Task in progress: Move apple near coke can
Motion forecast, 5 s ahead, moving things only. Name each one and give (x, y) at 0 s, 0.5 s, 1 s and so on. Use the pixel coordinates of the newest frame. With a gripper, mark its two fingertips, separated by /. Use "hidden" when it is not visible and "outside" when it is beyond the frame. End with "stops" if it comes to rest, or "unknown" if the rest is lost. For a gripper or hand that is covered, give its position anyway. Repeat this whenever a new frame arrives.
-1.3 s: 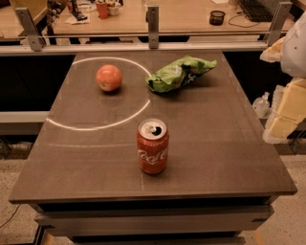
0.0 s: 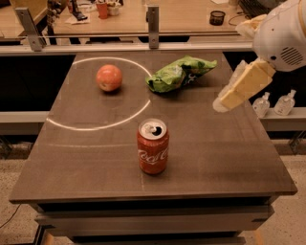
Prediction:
robot gripper: (218, 107)/(237, 29) (189, 89)/(213, 17) (163, 80)/(187, 13) (144, 78)/(166, 15) (137, 81)/(156, 22) (132, 82)/(149, 27) (127, 84)/(145, 32) (123, 85)/(139, 38) (119, 86)/(130, 42) (114, 91)/(123, 47) (110, 95)/(117, 53)

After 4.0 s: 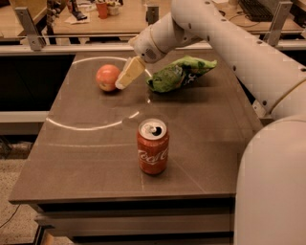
red apple: (109, 78) (109, 78) (109, 78) (110, 77) (111, 74) (113, 72) (117, 67) (120, 72) (121, 85) (121, 102) (121, 114)
robot gripper: (119, 86)/(130, 42) (114, 91)/(123, 47) (110, 95)/(117, 53) (108, 97)/(113, 57) (109, 93)/(114, 59) (110, 88)/(115, 61) (114, 85)/(119, 57) (117, 90)/(121, 62) (118, 105)/(122, 75) (118, 122)/(122, 91) (119, 134)/(122, 102)

